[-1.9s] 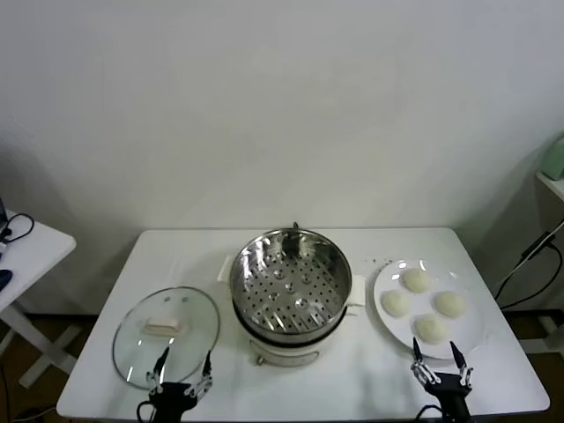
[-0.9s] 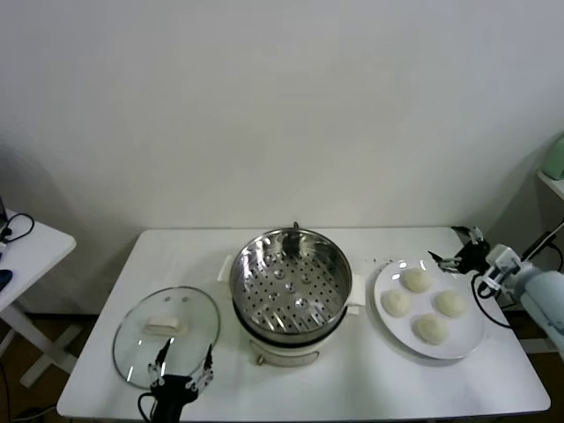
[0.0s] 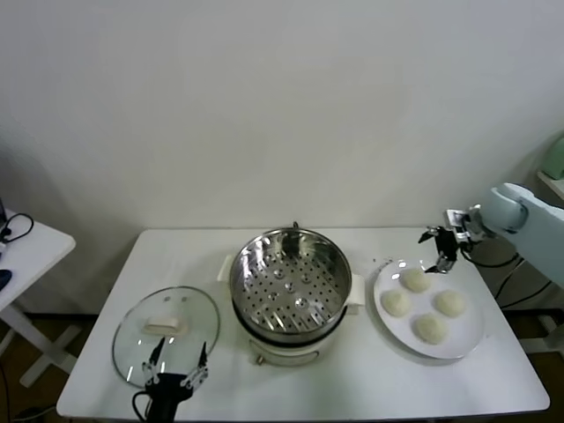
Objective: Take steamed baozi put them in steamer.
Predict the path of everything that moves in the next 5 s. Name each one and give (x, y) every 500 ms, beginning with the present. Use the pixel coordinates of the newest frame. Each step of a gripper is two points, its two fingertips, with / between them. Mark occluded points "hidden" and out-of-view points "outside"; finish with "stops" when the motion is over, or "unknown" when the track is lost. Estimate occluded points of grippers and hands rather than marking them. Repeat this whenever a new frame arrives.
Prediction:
white baozi: (416, 279) (416, 279) (415, 279) (412, 278) (408, 262) (358, 198) (298, 234) (296, 261) stops
robot's left gripper: (162, 341)/(201, 344) (155, 342)/(194, 345) (152, 342)/(192, 345) (152, 342)/(191, 345) (145, 342)/(185, 345) (142, 340)/(183, 343) (140, 340)/(181, 342) (136, 340)/(177, 342) (136, 340)/(176, 342) (132, 340)/(173, 342) (139, 336)/(180, 339)
robot's right gripper: (416, 247)/(422, 276) (414, 264)/(422, 291) (414, 266)/(423, 293) (411, 268)/(418, 290) (405, 243)/(412, 261) (335, 192)/(353, 210) (284, 235)/(310, 244) (283, 260)/(307, 264) (280, 260)/(304, 264) (278, 247)/(311, 256) (371, 223)/(399, 248)

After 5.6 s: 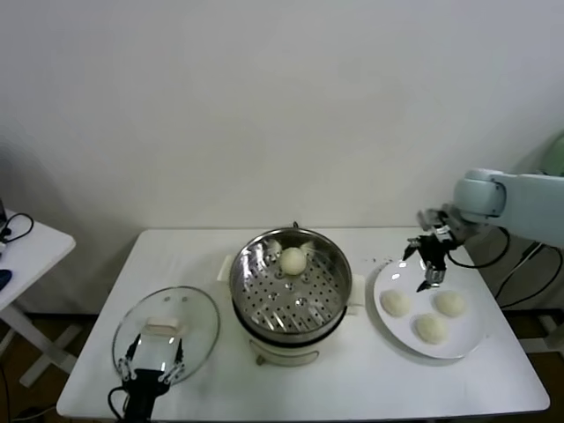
white baozi: (396, 302) (396, 302) (396, 302) (394, 302) (394, 287) (382, 231) (297, 216) (280, 245) (263, 274) (260, 279) (260, 279)
robot's left gripper: (138, 337)/(178, 341) (136, 342)/(177, 346) (133, 344)/(174, 347) (130, 344)/(170, 347) (126, 344)/(166, 347) (124, 341)/(165, 345) (129, 338)/(169, 343) stops
robot's right gripper: (405, 266)/(416, 297) (400, 285)/(408, 315) (393, 286)/(400, 316) (391, 291)/(396, 315) (395, 283)/(400, 299) (382, 209)/(389, 227) (291, 213)/(297, 234) (266, 260)/(272, 279) (256, 269)/(263, 292) (284, 244)/(296, 277) (409, 264)/(427, 298)

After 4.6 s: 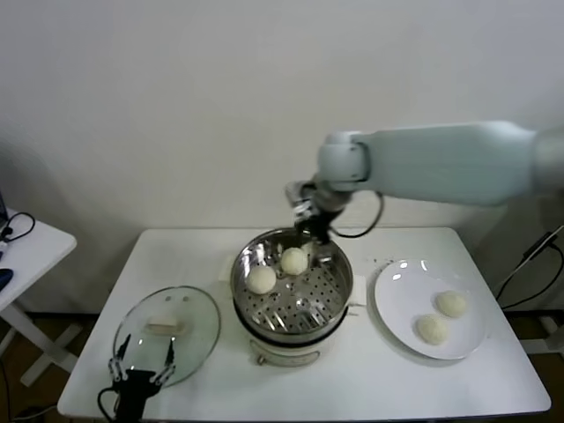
white baozi: (431, 328) (431, 328) (431, 328) (431, 327) (430, 324) (417, 315) (367, 296) (316, 277) (298, 290) (288, 310) (285, 318)
robot's right gripper: (309, 238)/(323, 271) (420, 276)/(438, 310) (429, 305)/(444, 339) (430, 312)/(441, 346) (430, 313)/(437, 341) (423, 303)/(430, 325) (378, 225)/(392, 247) (303, 256)/(328, 271) (282, 303)/(308, 310) (268, 315)/(301, 322) (340, 268)/(376, 286)

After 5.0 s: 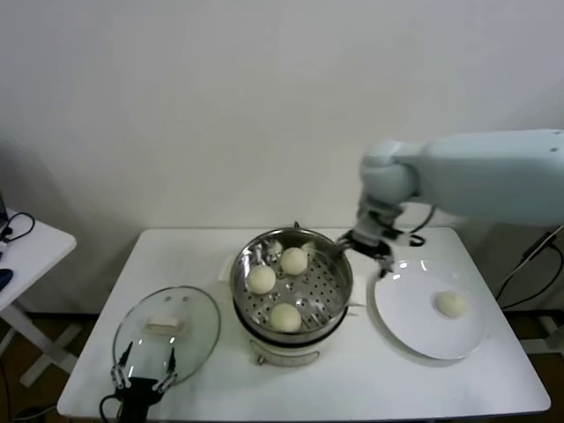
white baozi: (450, 303) (450, 303) (450, 303) (449, 303) (447, 295) (426, 285) (376, 275) (326, 265) (316, 286) stops
robot's left gripper: (129, 345)/(170, 350) (131, 349)/(171, 354) (130, 358)/(169, 362) (129, 361)/(169, 365) (128, 359)/(168, 364) (128, 356)/(168, 361) (126, 354)/(166, 359) (125, 352)/(166, 356) stops
robot's right gripper: (340, 268)/(376, 286) (426, 268)/(451, 298) (444, 282)/(462, 311) (443, 291)/(456, 320) (447, 293)/(456, 315) (428, 263)/(437, 284) (362, 226)/(370, 251) (326, 257)/(333, 282) (314, 278)/(322, 302) (308, 273)/(318, 305) (321, 233)/(324, 268)

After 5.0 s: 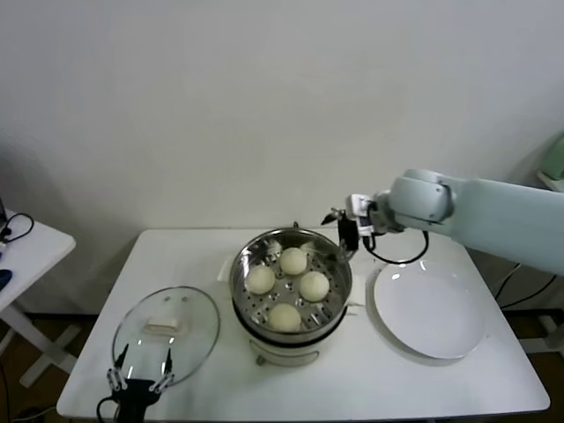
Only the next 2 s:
robot's left gripper: (125, 348)/(166, 351) (130, 346)/(171, 350) (135, 345)/(175, 349) (134, 342)/(175, 345) (136, 341)/(177, 344)
robot's right gripper: (321, 233)/(324, 268) (338, 183)/(319, 215) (383, 211)/(353, 226) (421, 320)/(388, 324) (432, 349)/(397, 350)

